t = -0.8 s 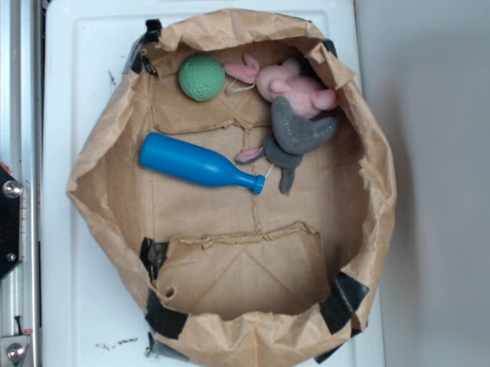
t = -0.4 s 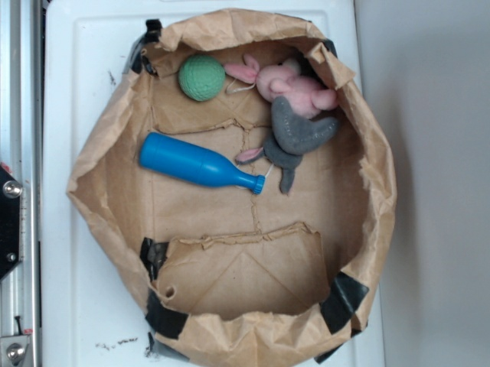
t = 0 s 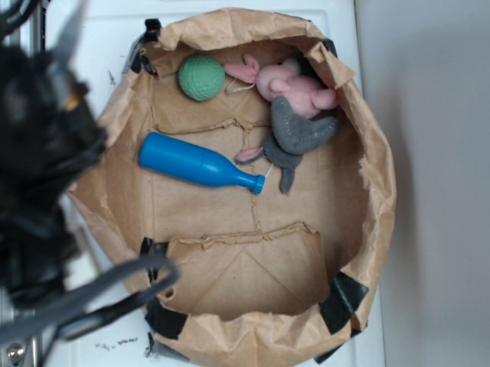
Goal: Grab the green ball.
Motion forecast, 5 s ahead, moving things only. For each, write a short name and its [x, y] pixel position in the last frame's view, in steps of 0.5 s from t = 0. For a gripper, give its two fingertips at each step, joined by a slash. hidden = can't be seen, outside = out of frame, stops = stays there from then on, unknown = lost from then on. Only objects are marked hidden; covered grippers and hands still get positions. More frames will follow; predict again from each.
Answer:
gray plush bunny: [293, 139] [293, 139] [293, 139] [293, 139] [293, 139] [293, 139] [293, 139] [293, 139] [293, 139] [293, 139] [301, 132]
black robot gripper: [50, 157]/[50, 256] [109, 118]/[117, 208] [4, 191]/[34, 256] [75, 175]/[108, 250] [124, 153]/[168, 220] [174, 131]/[229, 190] [188, 129]/[244, 180] [192, 129]/[246, 175] [183, 106]/[236, 151] [182, 84]/[235, 130] [199, 70]/[249, 115]

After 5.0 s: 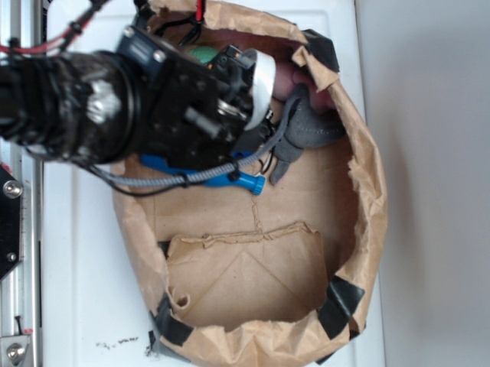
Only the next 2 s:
green ball: [203, 69] [206, 69] [211, 73] [219, 84] [224, 90]
black robot gripper: [199, 70]/[249, 115] [200, 69]/[247, 111] [200, 70]/[245, 110] [198, 72]/[241, 113] [198, 73]/[239, 115]

